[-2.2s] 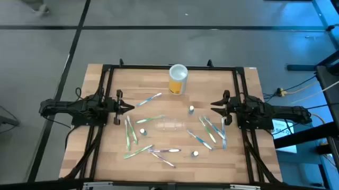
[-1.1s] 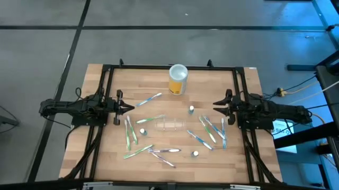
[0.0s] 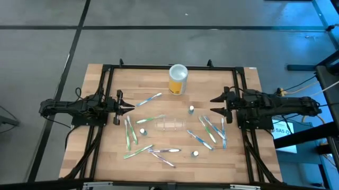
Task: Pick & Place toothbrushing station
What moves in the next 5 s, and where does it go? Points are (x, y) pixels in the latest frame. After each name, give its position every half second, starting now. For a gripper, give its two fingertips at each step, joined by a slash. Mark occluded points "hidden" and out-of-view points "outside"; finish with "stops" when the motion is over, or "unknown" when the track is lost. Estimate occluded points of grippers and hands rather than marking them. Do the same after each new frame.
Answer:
robot's right gripper: (210, 110)/(210, 101) (203, 108)/(205, 100) (197, 109)/(200, 101) (190, 108)/(194, 100) (188, 108)/(194, 102) (188, 109)/(194, 103) (189, 110)/(195, 104) (188, 111)/(194, 105) (189, 111)/(193, 106) stops

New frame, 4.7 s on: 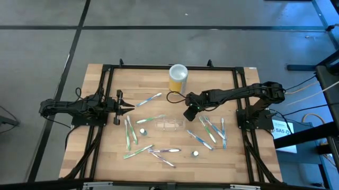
robot's right gripper: (190, 110)/(192, 108) (190, 108)/(192, 105) (186, 104)/(187, 101) (178, 113)/(179, 109) (171, 117)/(172, 114) (170, 116)/(172, 114) (173, 117)/(175, 115) (173, 119)/(175, 116) stops

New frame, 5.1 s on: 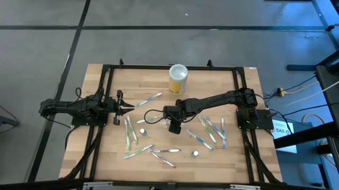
robot's right gripper: (173, 121)/(175, 116) (173, 122)/(175, 116) (169, 121)/(171, 114) (171, 120)/(173, 114) (189, 121)/(190, 116) (194, 120)/(195, 115) (216, 116)/(219, 112) (218, 118)/(222, 112) (217, 120)/(222, 114) (214, 125)/(218, 120) (213, 126)/(218, 121)

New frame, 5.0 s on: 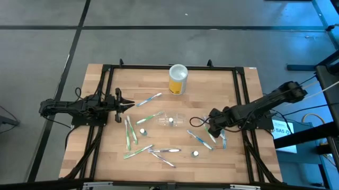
blue and white toothbrush: (215, 128) (215, 128) (215, 127) (214, 124) (210, 118) (203, 118) (191, 121) (181, 125) (175, 125) (172, 123) (168, 121)
robot's left gripper: (135, 103)/(135, 105) (135, 103)/(135, 105) (135, 104)/(135, 106) (135, 104)/(135, 106) (135, 104)/(135, 106) (133, 101)/(132, 106) (140, 104)/(138, 114) (155, 108)/(152, 118) (169, 116)/(166, 126) (173, 119)/(171, 129) (172, 122)/(171, 126)
robot's right gripper: (213, 126)/(218, 121) (213, 128)/(217, 123) (214, 128)/(217, 124) (215, 125)/(215, 125) (212, 118)/(213, 118) (202, 117)/(203, 117) (186, 119)/(186, 118) (174, 124)/(174, 124) (169, 123)/(170, 122) stops

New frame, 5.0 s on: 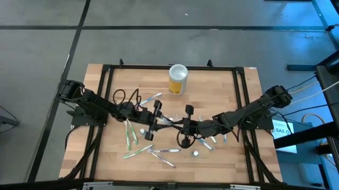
blue and white toothbrush: (168, 121) (165, 118) (162, 115) (160, 113) (157, 110) (159, 111) (161, 112) stops
robot's left gripper: (172, 122)/(171, 126) (172, 123)/(172, 123) (171, 118)/(171, 118) (167, 110)/(167, 111) (162, 106)/(162, 107) (163, 108)/(163, 109) (166, 109)/(166, 110) (166, 110)/(166, 110) (166, 109)/(167, 112) stops
robot's right gripper: (170, 124)/(170, 124) (170, 126)/(171, 119) (173, 133)/(177, 116) (180, 130)/(183, 115) (181, 129)/(184, 115) stops

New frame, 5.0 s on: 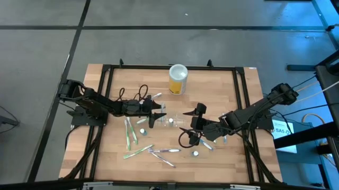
robot's left gripper: (166, 108)/(167, 114) (166, 110)/(166, 116) (165, 109)/(165, 116) (161, 107)/(161, 115) (148, 113)/(147, 122) (139, 126)/(136, 135) (138, 129)/(136, 138) (140, 128)/(139, 137) (143, 127)/(142, 135) (144, 128)/(144, 137) (145, 129)/(145, 134)

